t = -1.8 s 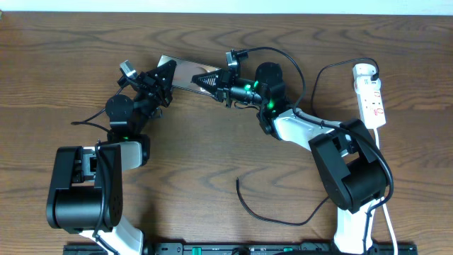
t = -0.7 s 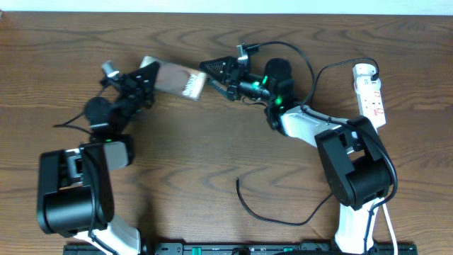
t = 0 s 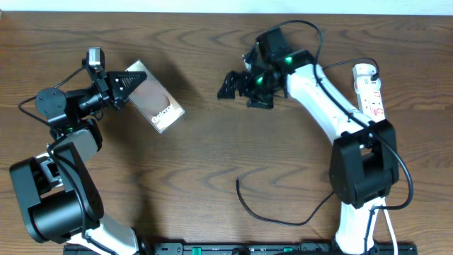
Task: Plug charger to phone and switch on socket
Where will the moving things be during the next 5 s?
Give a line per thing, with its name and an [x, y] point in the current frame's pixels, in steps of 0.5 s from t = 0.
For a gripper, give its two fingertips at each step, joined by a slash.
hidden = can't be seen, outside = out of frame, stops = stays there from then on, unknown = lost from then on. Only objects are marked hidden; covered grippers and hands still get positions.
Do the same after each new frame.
Galaxy smartphone: [154, 96] [115, 100] [108, 101] [106, 101] [106, 101] [106, 101] [106, 101] [108, 101] [122, 101] [154, 101] [166, 101]
black charger cable: [340, 160] [340, 160] [340, 160] [340, 160] [340, 160] [340, 160] [339, 160] [330, 160] [320, 161] [315, 160] [314, 160]
robot's left gripper: [145, 80]/[144, 79] [99, 83]/[99, 83] [90, 85]/[90, 84] [90, 85]/[90, 84] [90, 85]/[90, 84] [90, 85]/[90, 84] [90, 85]/[90, 84] [90, 85]/[90, 84] [116, 82]/[116, 82] [153, 83]/[153, 83] [160, 84]/[160, 84]
robot's right gripper: [220, 97]/[247, 105] [214, 150]/[246, 146] [222, 173]/[246, 171] [226, 186]/[243, 184] [230, 187]/[240, 187] [234, 188]/[236, 188] [235, 188]/[235, 188] [210, 141]/[210, 141] [198, 142]/[198, 142] [192, 150]/[192, 150] [191, 148]/[191, 148]

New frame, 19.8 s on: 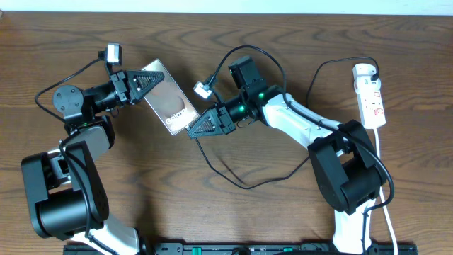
Galaxy smartphone: [170, 97] [171, 99] [173, 100] [171, 101] [156, 101] [141, 108] [145, 124] [150, 139] [150, 142] [152, 144] [154, 147]
black charger cable: [311, 156] [311, 156] [311, 155] [311, 155] [306, 153] [296, 153] [301, 154] [308, 154] stops
robot's left gripper: [164, 80]/[164, 80] [165, 79]/[165, 79] [165, 79]/[165, 79] [170, 84]/[170, 84] [133, 80]/[133, 80] [123, 90]/[123, 89] [134, 114]/[134, 113] [131, 132]/[131, 132] [131, 134]/[131, 133] [134, 139]/[134, 126] [138, 147]/[138, 128]
robot's right gripper: [189, 133]/[189, 133] [190, 131]/[190, 131] [191, 130]/[191, 130] [193, 130]/[191, 123] [191, 130]/[197, 124] [212, 119]/[234, 118] [233, 103]/[258, 104] [235, 100]/[261, 100] stops

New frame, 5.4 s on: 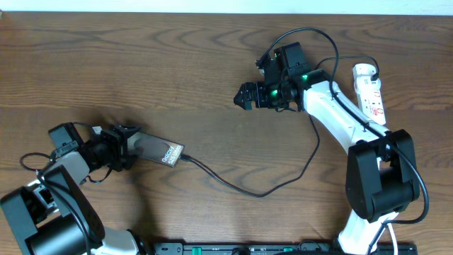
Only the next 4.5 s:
robot's left gripper: [133, 151]/[135, 130] [123, 156]/[127, 133] [116, 158]/[122, 134] [115, 121]/[134, 106] [140, 92]/[167, 82] [150, 93]/[180, 84] stops
robot's right gripper: [236, 100]/[262, 100] [236, 100]/[262, 100] [236, 100]/[262, 100] [236, 99]/[263, 99] [258, 77]/[286, 78] [323, 53]/[359, 57] [404, 64]/[442, 76] [377, 85]/[406, 90] [366, 88]/[393, 94] [353, 87]/[379, 91]

